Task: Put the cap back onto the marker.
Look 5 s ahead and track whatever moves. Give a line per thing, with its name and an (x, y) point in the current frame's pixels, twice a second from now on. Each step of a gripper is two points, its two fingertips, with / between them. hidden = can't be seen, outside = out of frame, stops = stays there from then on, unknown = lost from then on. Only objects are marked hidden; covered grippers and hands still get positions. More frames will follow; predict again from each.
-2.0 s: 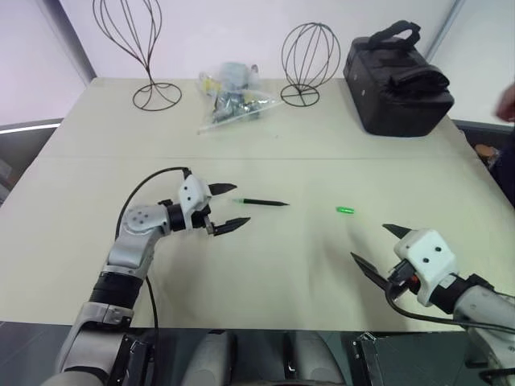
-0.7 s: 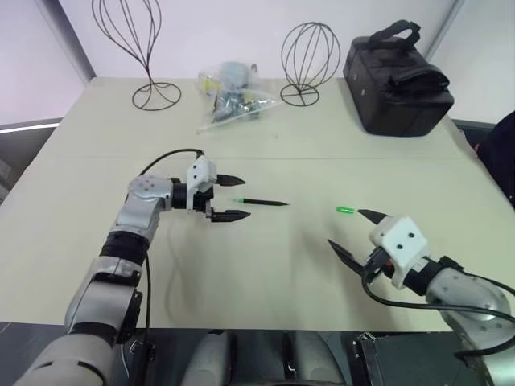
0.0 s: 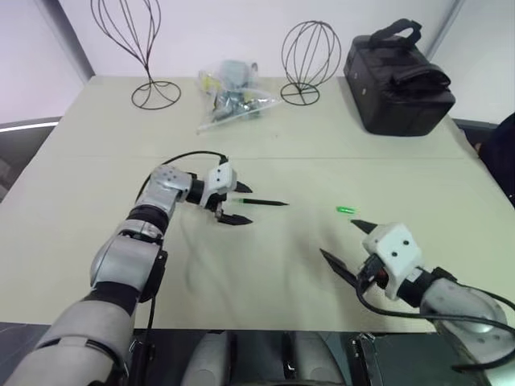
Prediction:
black marker: (262, 202) (262, 202) (262, 204) (261, 205) (261, 208) (259, 211) (259, 212) stops
left gripper: (253, 192)/(253, 222) (257, 195)/(257, 224) (257, 203)/(257, 207) (257, 203)/(257, 207) (257, 206)/(256, 210) (255, 209)/(254, 213) (255, 199)/(254, 223) (255, 206)/(255, 221) (256, 213)/(255, 220) (256, 216)/(255, 220) (256, 203)/(254, 224)
right gripper: (350, 220)/(319, 249) (336, 224)/(307, 256) (340, 224)/(311, 254) (344, 224)/(315, 255) (350, 219)/(323, 252) (351, 217)/(325, 251) (350, 218)/(324, 252) (356, 214)/(330, 248) (362, 211)/(336, 244) (362, 211)/(336, 244) (357, 215)/(332, 249)

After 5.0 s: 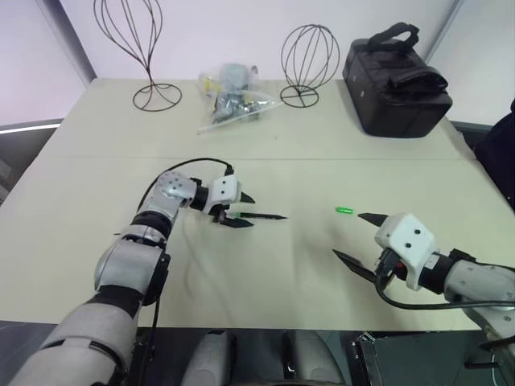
black marker: (259, 216) (259, 216) (261, 222) (259, 211) (253, 211) (251, 209) (249, 210) (247, 210) (247, 210) (265, 197) (275, 192)
green marker cap: (345, 210) (345, 210) (345, 210) (345, 210) (345, 210) (345, 210) (345, 210) (345, 210) (347, 210) (344, 207) (333, 199)
left gripper: (256, 203)/(254, 224) (256, 207)/(253, 229) (257, 220)/(256, 224) (257, 208)/(256, 212) (249, 209)/(249, 213) (247, 207)/(247, 212) (245, 208)/(244, 213) (243, 208)/(242, 212) (244, 207)/(243, 212) (261, 193)/(259, 199) (270, 187)/(269, 194)
right gripper: (357, 215)/(332, 249) (356, 215)/(332, 250) (356, 215)/(332, 250) (367, 197)/(342, 230) (362, 199)/(344, 225) (359, 197)/(343, 222) (352, 199)/(340, 218) (344, 205)/(338, 213) (343, 207)/(340, 213) (340, 202)/(338, 210) (330, 195)/(327, 203)

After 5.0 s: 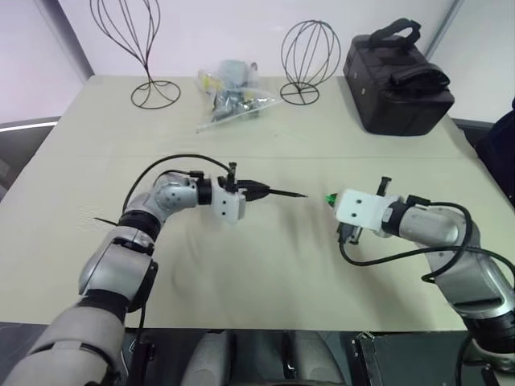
green marker cap: (333, 199) (321, 198) (318, 198) (321, 197) (320, 197) (319, 195) (317, 195) (313, 196) (310, 197) (307, 199) (307, 207)
right gripper: (330, 195)/(327, 203) (318, 193)/(316, 202) (315, 193)/(313, 202) (319, 192)/(316, 201) (318, 192)/(315, 201) (315, 190)/(313, 199) (314, 191)/(311, 199) (310, 191)/(307, 200) (307, 192)/(305, 201) (304, 193)/(303, 203) (303, 202)/(302, 211)

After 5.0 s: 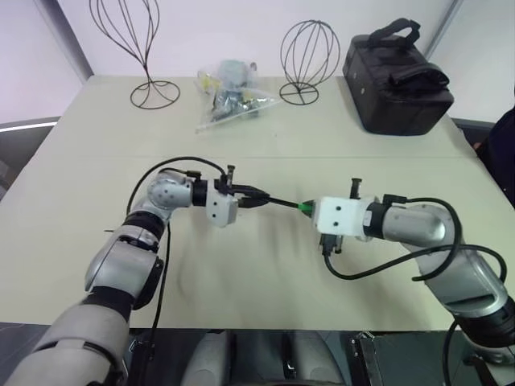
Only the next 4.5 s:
black marker: (273, 200) (275, 197) (274, 194) (273, 194) (270, 194) (267, 194) (251, 190) (220, 191) (199, 211) (192, 209)
green marker cap: (307, 207) (309, 203) (308, 201) (307, 200) (301, 197) (296, 194) (275, 183) (238, 175) (214, 194) (208, 192)
left gripper: (270, 195)/(268, 202) (274, 192)/(273, 199) (274, 189)/(273, 196) (273, 189)/(271, 196) (268, 190)/(267, 197) (263, 192)/(262, 198) (245, 190)/(247, 196) (214, 193)/(218, 198) (191, 210)/(203, 220) (179, 203)/(204, 222)
right gripper: (303, 202)/(302, 211) (306, 198)/(303, 207) (305, 195)/(303, 205) (308, 195)/(304, 206) (321, 191)/(312, 210) (334, 188)/(320, 214) (338, 198)/(319, 224) (328, 210)/(308, 233) stops

